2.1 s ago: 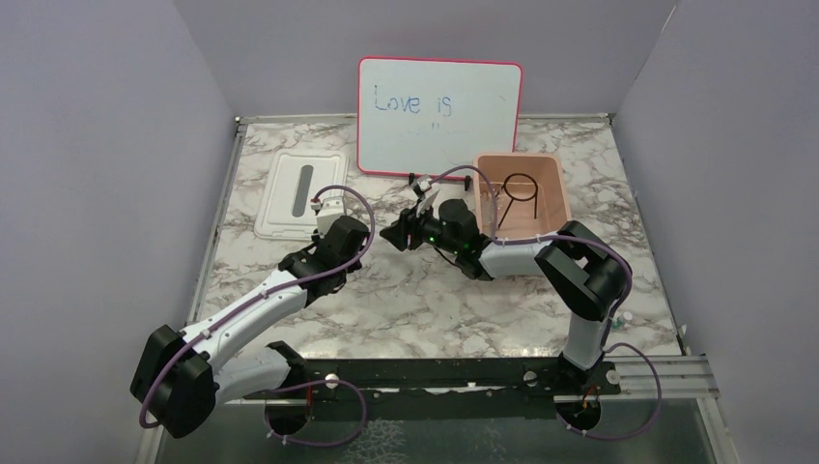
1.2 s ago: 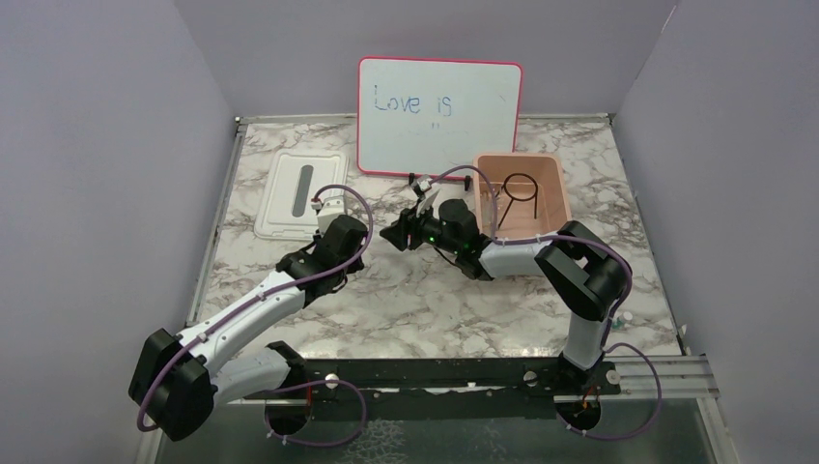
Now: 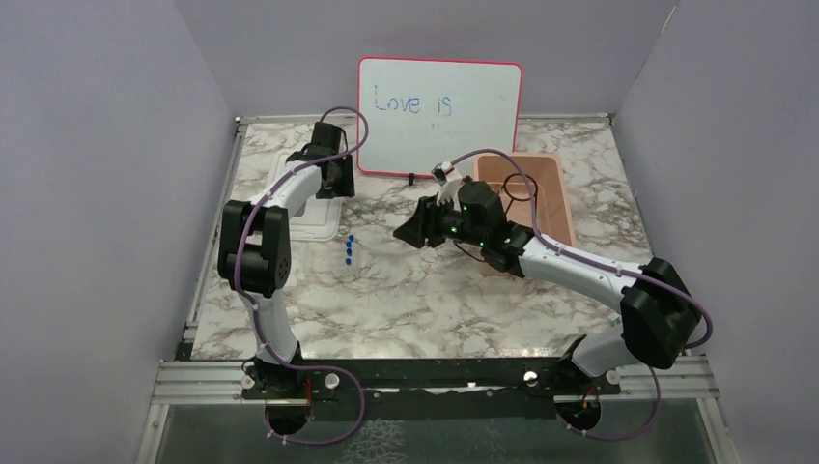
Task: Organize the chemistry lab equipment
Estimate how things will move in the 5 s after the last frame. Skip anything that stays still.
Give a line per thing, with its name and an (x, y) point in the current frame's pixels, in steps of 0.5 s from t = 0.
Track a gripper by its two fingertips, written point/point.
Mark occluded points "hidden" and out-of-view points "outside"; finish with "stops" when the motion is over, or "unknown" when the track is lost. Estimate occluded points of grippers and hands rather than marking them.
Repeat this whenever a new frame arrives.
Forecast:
white plastic lid with grey stripe: (302, 194) (302, 194) (302, 194) (303, 190) (307, 175) (307, 175) (307, 178) (307, 179) (313, 146) (359, 118) (485, 123)
robot's left gripper: (333, 195)/(349, 194) (335, 192)/(341, 191) (335, 196)/(342, 196) (335, 194)/(339, 194) (334, 166)/(338, 166) (338, 169)/(342, 168) (336, 170)/(340, 169) (334, 167)/(338, 166) (301, 149)/(328, 138) (288, 122)/(320, 115) (356, 140)/(384, 145)
robot's right gripper: (395, 233)/(405, 229) (394, 239)/(403, 235) (393, 241)/(402, 238) (388, 233)/(398, 231) (367, 210)/(380, 209) (336, 194)/(354, 196) (329, 194)/(347, 200) (327, 200)/(330, 201) (323, 191)/(326, 193) (368, 153)/(369, 154) (506, 157)/(508, 159)

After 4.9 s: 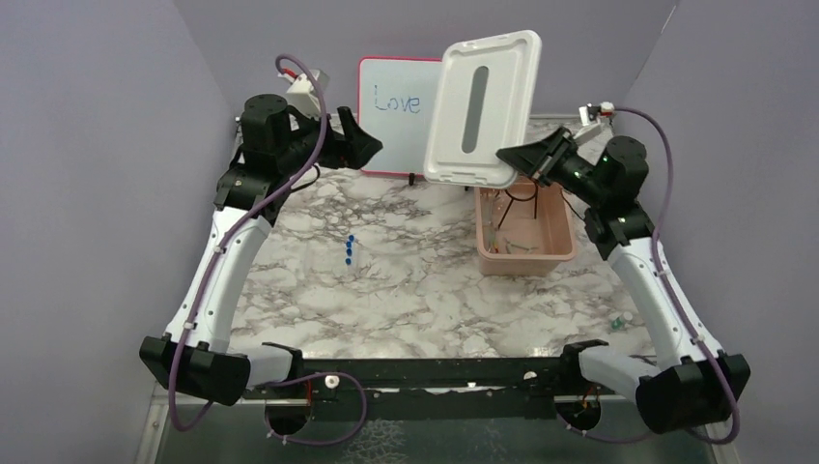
white plastic lid with grey stripe: (479, 109) (503, 164) (511, 182) (518, 193) (527, 197) (531, 197) (531, 194) (527, 194) (525, 198) stops
robot's left gripper: (350, 138)/(379, 142) (402, 174)/(427, 177) (441, 197)/(461, 192) (465, 208)/(483, 205) (472, 212)/(485, 210) (468, 216)/(482, 214) (468, 201)/(484, 201) (464, 201)/(483, 200) (466, 206)/(483, 205) (465, 217)/(482, 216) (467, 214)/(485, 214)
robot's right gripper: (499, 152)/(501, 154) (526, 194)/(528, 197) (544, 210)/(545, 214) (547, 222)/(550, 229) (566, 222)/(577, 236) (575, 222)/(588, 234) (571, 212)/(581, 219) (562, 209)/(569, 212) (563, 210)/(571, 213) (567, 217)/(579, 222) (567, 218)/(578, 223)

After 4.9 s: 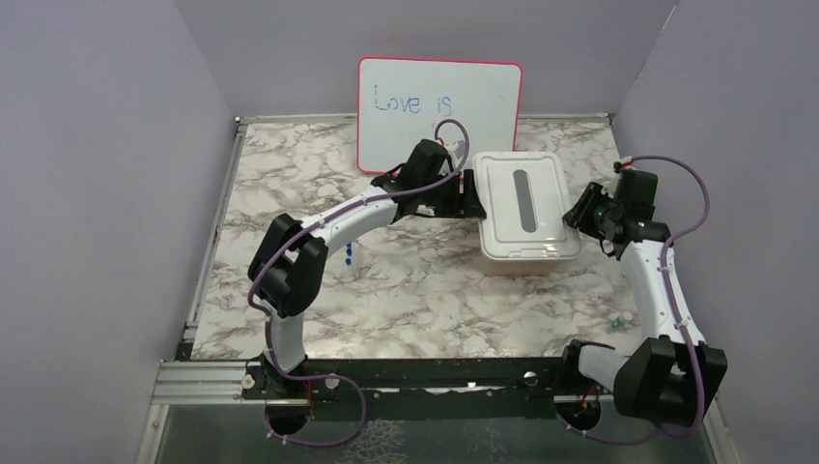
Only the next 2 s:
robot's left gripper: (467, 215)/(485, 214) (468, 212)/(484, 211) (421, 177)/(457, 181) (304, 191)/(350, 193) (251, 231)/(299, 229)
robot's right gripper: (568, 218)/(580, 224) (565, 214)/(576, 219) (577, 187)/(601, 198) (586, 202)/(623, 221) (584, 209)/(621, 228)

